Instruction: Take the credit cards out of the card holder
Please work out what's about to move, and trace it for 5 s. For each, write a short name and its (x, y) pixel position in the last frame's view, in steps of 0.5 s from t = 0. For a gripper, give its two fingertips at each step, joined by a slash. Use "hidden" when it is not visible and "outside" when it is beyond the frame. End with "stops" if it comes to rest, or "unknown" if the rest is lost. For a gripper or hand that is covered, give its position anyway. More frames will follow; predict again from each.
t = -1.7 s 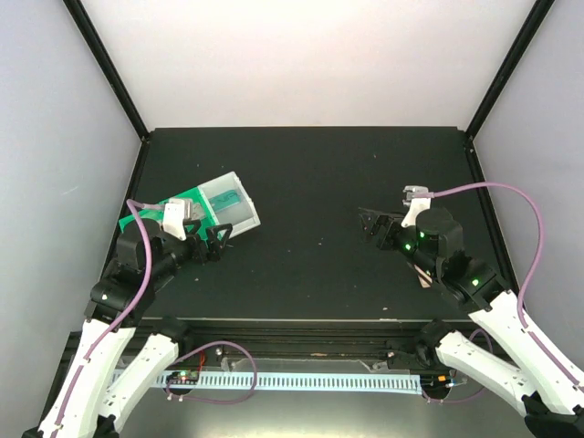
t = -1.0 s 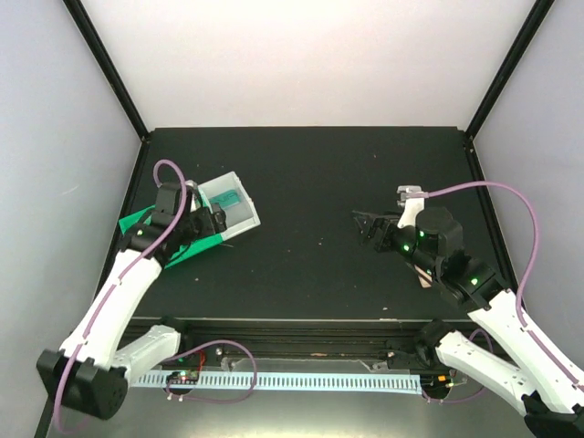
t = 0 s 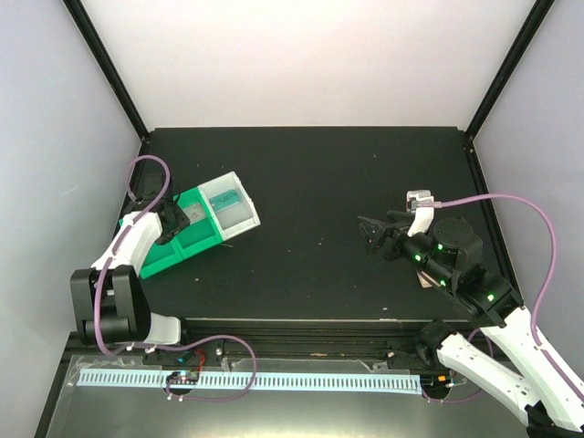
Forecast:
green and white three-compartment bin: (190, 224) (194, 222) (209, 216) (242, 203) (268, 193) stops
beige card holder: (433, 271) (433, 271) (433, 271) (433, 271) (433, 271) (433, 271) (433, 271) (433, 270) (418, 255) (387, 253) (352, 263)
robot's left gripper: (164, 234)/(178, 224) (170, 235)/(178, 229) (185, 224)/(192, 220) (223, 207)/(231, 205) (245, 196)/(255, 194) (236, 184)/(266, 176) (225, 213)/(254, 213) (225, 227)/(252, 234) (221, 230)/(249, 237) stops
robot's right gripper: (357, 220)/(388, 213) (361, 221)/(392, 213) (361, 223)/(391, 215) (362, 225)/(392, 218) (362, 228)/(392, 223) (364, 226)/(400, 231) (407, 231)/(437, 251) (424, 242)/(445, 267) (406, 231)/(427, 248) (377, 229)/(397, 239) (331, 250)/(352, 254)

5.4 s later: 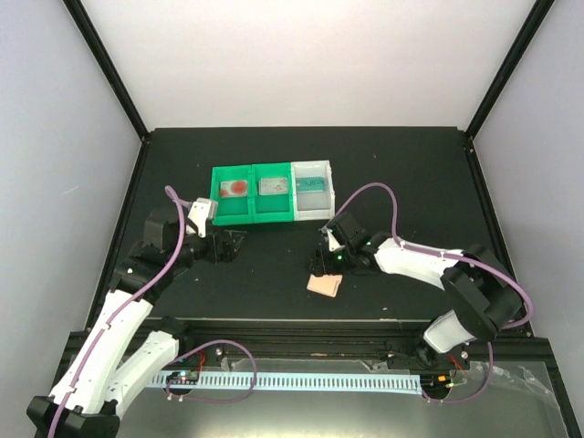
beige card holder: (325, 276) (325, 276) (325, 276) (323, 276) (309, 262) (290, 253) (285, 260) (277, 262) (274, 266) stops
robot's left gripper: (218, 229)/(247, 235) (217, 229)/(246, 235) (217, 229)/(246, 235) (231, 237)/(254, 239) (250, 253)/(266, 253) (268, 247)/(275, 249) (276, 248)/(277, 250) (269, 251)/(271, 251) (267, 257)/(269, 257) stops
robot's right gripper: (308, 268)/(328, 266) (332, 267)/(348, 267) (332, 268)/(344, 272) (335, 267)/(335, 267) (314, 254)/(314, 254) (299, 243)/(299, 243) (298, 246)/(298, 246) (296, 246)/(302, 244) (277, 266)/(286, 262) (275, 269)/(287, 266) (270, 270)/(285, 267)

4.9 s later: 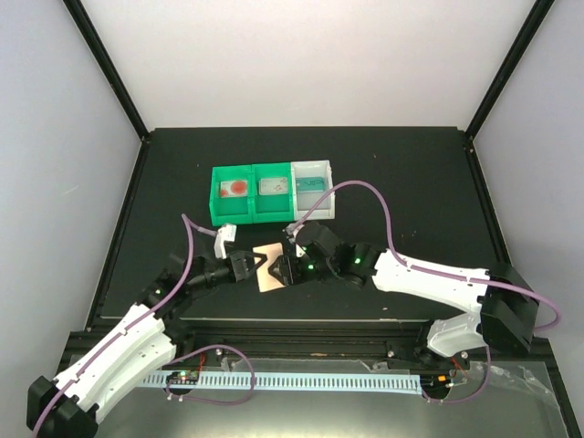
beige card holder: (270, 267) (270, 267) (272, 269) (274, 271) (277, 273) (281, 280) (291, 285) (288, 284) (280, 285) (279, 286) (292, 284)
robot's left gripper: (264, 258)/(266, 258) (265, 259)/(266, 258) (266, 261)/(268, 260) (267, 262)/(269, 261) (270, 264)/(271, 264) (275, 272)/(276, 271) (269, 282)/(279, 279) (267, 276)/(281, 272) (264, 282)/(278, 278) (263, 284)/(276, 280) (267, 285)/(271, 284)
robot's right gripper: (270, 270)/(285, 267) (274, 269)/(286, 266) (279, 270)/(286, 268) (291, 267)/(294, 266) (299, 271)/(299, 271) (304, 278)/(304, 278) (311, 279)/(311, 279) (301, 275)/(301, 275) (287, 277)/(287, 277) (291, 277)/(291, 277) (303, 272)/(303, 272)

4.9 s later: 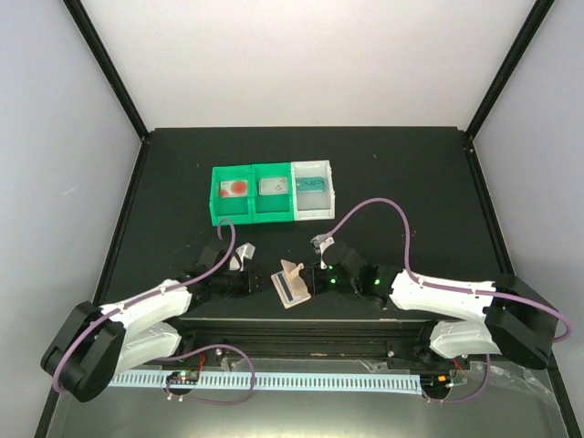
beige card holder: (291, 285) (296, 282) (297, 283) (297, 283) (301, 283) (304, 283) stops
robot's left gripper: (268, 284)/(270, 283) (267, 285)/(274, 282) (278, 278)/(285, 276) (305, 274)/(310, 274) (313, 271)/(317, 270) (299, 267)/(305, 267) (289, 285)/(292, 284) (284, 282)/(288, 282) stops
robot's right gripper: (301, 272)/(301, 272) (323, 276)/(323, 276) (329, 283)/(334, 283) (318, 267)/(329, 265) (308, 277)/(312, 275) (316, 285)/(320, 284) (319, 287)/(322, 287) (306, 276)/(311, 275) (305, 278)/(310, 277) (303, 282)/(307, 282) (304, 282)/(307, 282)

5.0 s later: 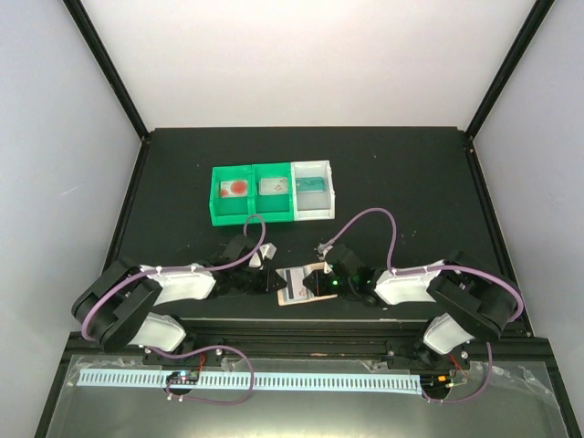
white floral credit card: (296, 284) (300, 282) (302, 282) (302, 282) (306, 281) (312, 276) (305, 266) (296, 265) (294, 265) stops
robot's left gripper: (282, 285)/(286, 285) (281, 283)/(284, 282) (281, 282)/(284, 282) (280, 282)/(283, 282) (280, 282)/(284, 282) (275, 276)/(286, 275) (282, 258)/(296, 251) (277, 272)/(283, 255) (278, 274)/(282, 256) (279, 273)/(282, 260) (279, 267)/(280, 267)
robot's right gripper: (304, 282)/(307, 282) (309, 281)/(311, 281) (307, 281)/(313, 280) (307, 281)/(310, 281) (315, 279)/(315, 279) (322, 275)/(322, 275) (315, 264)/(315, 264) (307, 271)/(307, 271) (303, 269)/(303, 269) (299, 273)/(299, 273) (295, 280)/(298, 272)

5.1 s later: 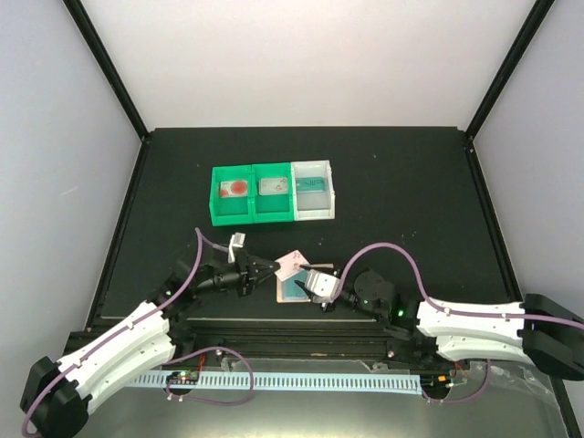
white floral credit card: (291, 265) (286, 261) (288, 275) (287, 282) (287, 276) (286, 261) (283, 258) (282, 260) (280, 255) (271, 222) (256, 198)
robot's left gripper: (279, 266)/(279, 266) (274, 263)/(274, 263) (277, 276)/(277, 276) (275, 283)/(275, 283) (272, 280)/(272, 286) (270, 270)/(269, 275) (268, 270)/(268, 271) (267, 268)/(267, 269) (266, 263)/(266, 263) (257, 229)/(258, 229) (249, 192)/(250, 192)
robot's right gripper: (296, 281)/(301, 267) (295, 270)/(305, 257) (299, 278)/(311, 269) (299, 282)/(306, 276) (304, 275)/(304, 275) (302, 259)/(302, 259) (300, 258)/(300, 258) (297, 262)/(298, 262) (310, 269)/(321, 262) (305, 268)/(327, 259) (314, 260)/(339, 251)

